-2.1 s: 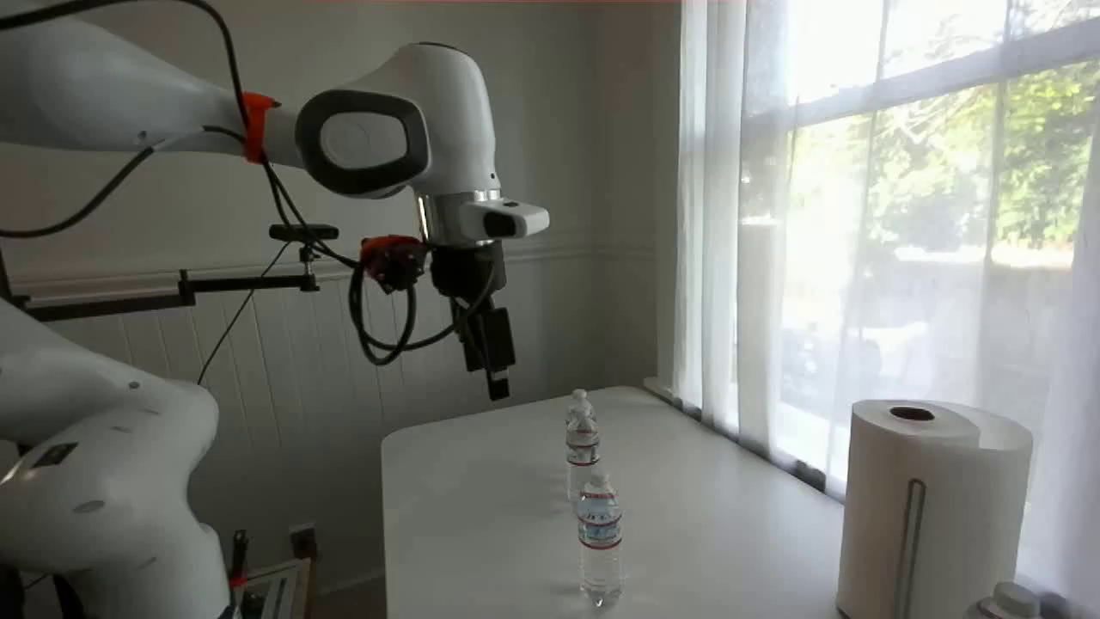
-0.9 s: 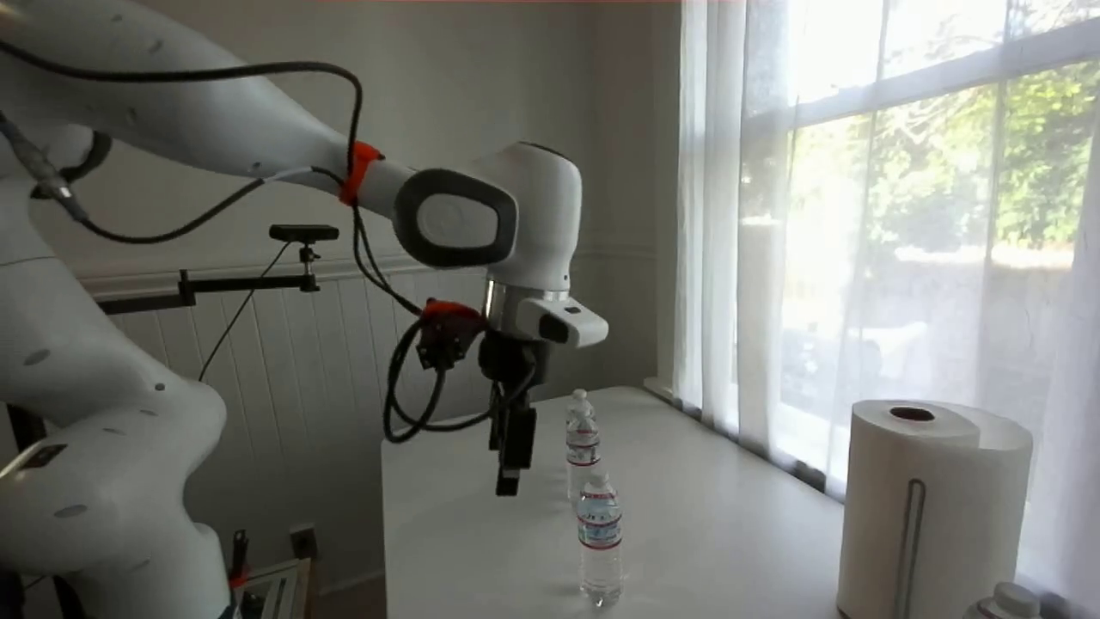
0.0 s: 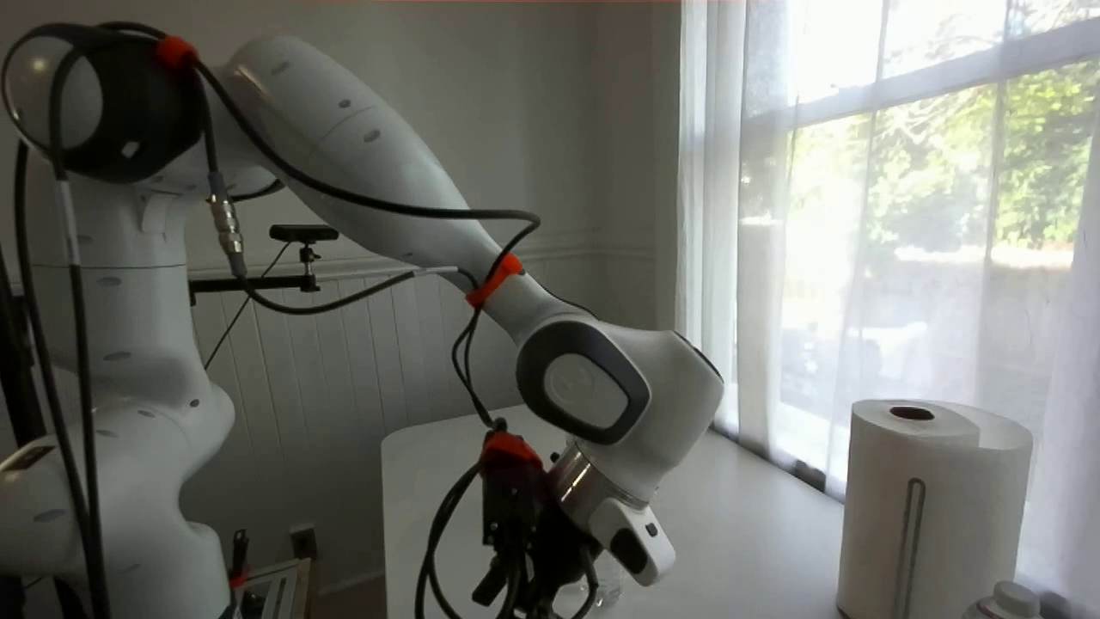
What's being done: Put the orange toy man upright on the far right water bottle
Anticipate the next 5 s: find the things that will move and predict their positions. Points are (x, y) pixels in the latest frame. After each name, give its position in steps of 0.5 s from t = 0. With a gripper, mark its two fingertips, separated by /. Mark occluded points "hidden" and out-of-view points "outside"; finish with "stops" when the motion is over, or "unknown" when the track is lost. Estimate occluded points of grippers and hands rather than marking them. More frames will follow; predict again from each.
gripper: outside/(479, 608) outside outside outside outside outside outside outside outside outside outside

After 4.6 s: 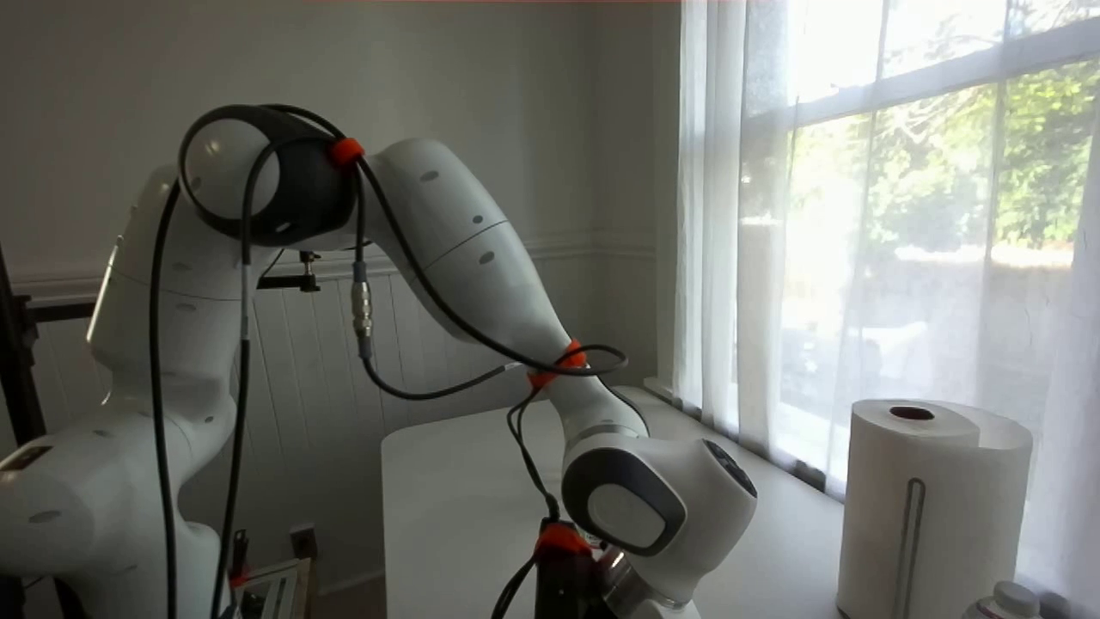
orange toy man: hidden hidden hidden (582, 567) (579, 488) (578, 469) (582, 462) (587, 457) (588, 456) (596, 450) (605, 445)
gripper: outside outside outside (588, 561)/(585, 554) (583, 481)/(580, 477) (580, 457)/(576, 453) (586, 455)/(582, 451) (587, 447)/(584, 444) (588, 449)/(584, 445) (595, 442)/(592, 438) (603, 439)/(600, 435)

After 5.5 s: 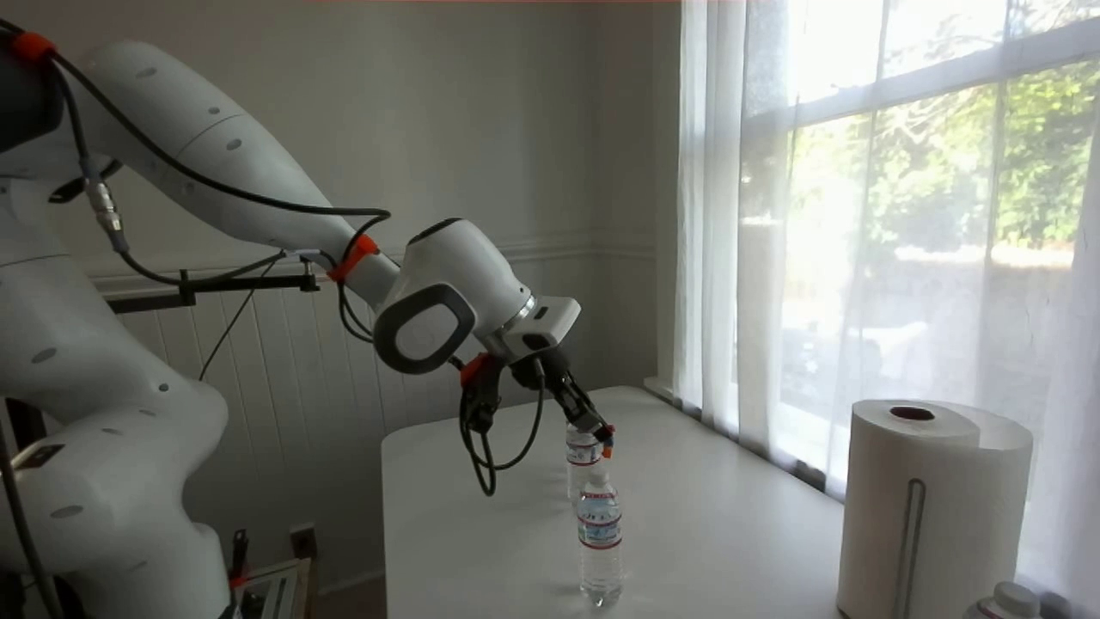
orange toy man: (608, 442) (608, 452) (608, 451) (608, 449) (608, 449) (609, 447) (612, 444) (612, 447) (595, 458) (581, 459) (581, 457)
gripper: (605, 436)/(603, 432) (606, 445)/(605, 441) (604, 441)/(603, 437) (606, 442)/(605, 437) (603, 443)/(602, 438) (607, 438)/(605, 434) (611, 438)/(608, 434) (611, 440)/(606, 436) (595, 455)/(590, 451) (580, 457)/(574, 453) (579, 459)/(573, 455)

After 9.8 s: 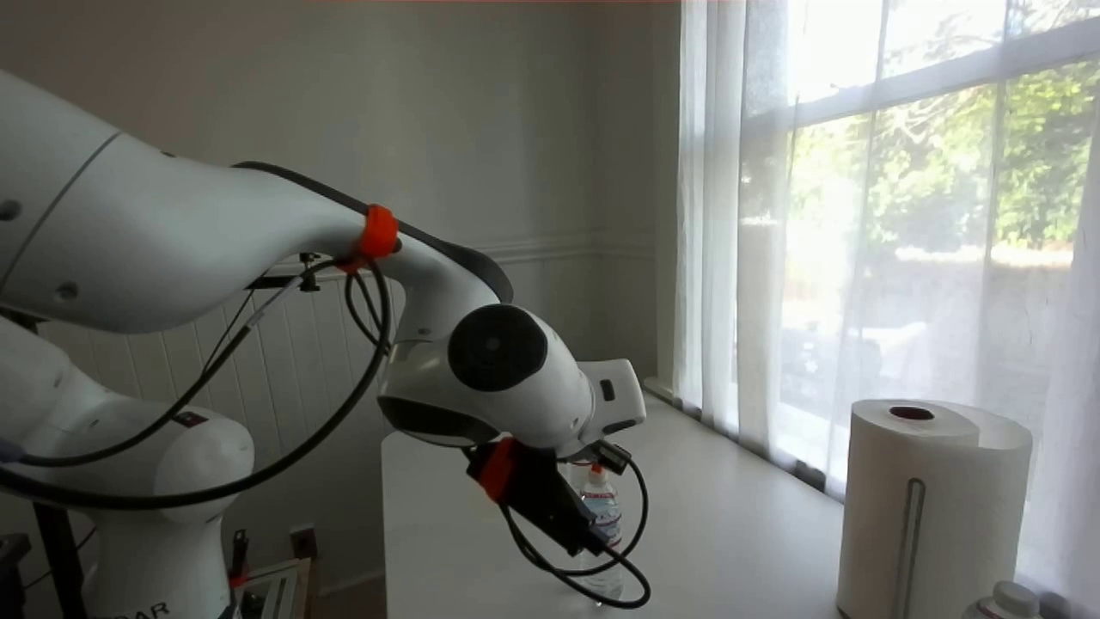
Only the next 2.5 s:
gripper: (597, 458)/(591, 454) (598, 459)/(589, 453) (612, 469)/(575, 446) (622, 445)/(567, 417) (620, 416)/(568, 387) (618, 421)/(569, 388)

